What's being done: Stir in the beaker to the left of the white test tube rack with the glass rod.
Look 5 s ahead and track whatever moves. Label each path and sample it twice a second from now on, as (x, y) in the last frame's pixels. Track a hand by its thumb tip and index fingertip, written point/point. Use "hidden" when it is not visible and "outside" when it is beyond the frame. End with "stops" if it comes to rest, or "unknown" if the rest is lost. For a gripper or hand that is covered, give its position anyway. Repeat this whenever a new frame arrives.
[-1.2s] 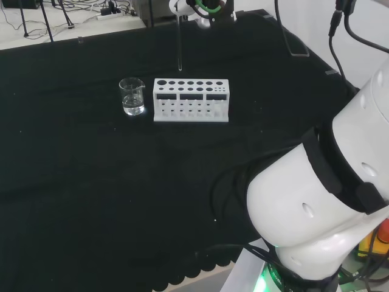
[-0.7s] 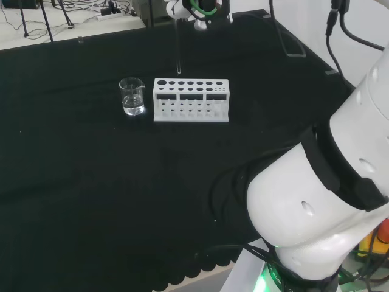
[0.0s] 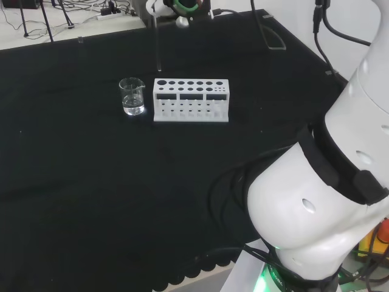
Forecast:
glass stirring rod: (156, 36) (139, 33) (133, 40) (131, 45) (124, 60) (123, 69) (127, 70) (131, 69) (125, 74) (128, 71) (139, 70)
five-fingered robot hand: (157, 10)/(150, 8) (140, 7)/(132, 5) (134, 13)/(126, 11) (133, 19)/(125, 17) (126, 34)/(118, 32) (125, 43)/(117, 42) (129, 44)/(121, 43) (133, 43)/(125, 42) (126, 48)/(119, 47) (130, 46)/(122, 44) (141, 44)/(133, 43)

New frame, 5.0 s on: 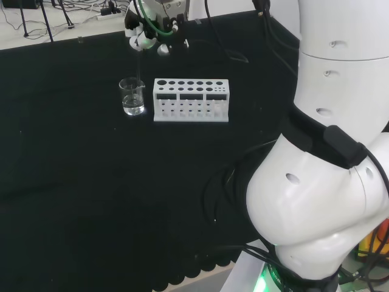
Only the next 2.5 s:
glass stirring rod: (139, 70) (139, 70) (139, 71) (135, 73) (129, 72) (127, 69)
five-fingered robot hand: (141, 44)/(133, 43) (141, 44)/(134, 43) (142, 45)/(134, 44) (138, 46)/(130, 45) (131, 46)/(123, 45) (129, 43)/(121, 42)

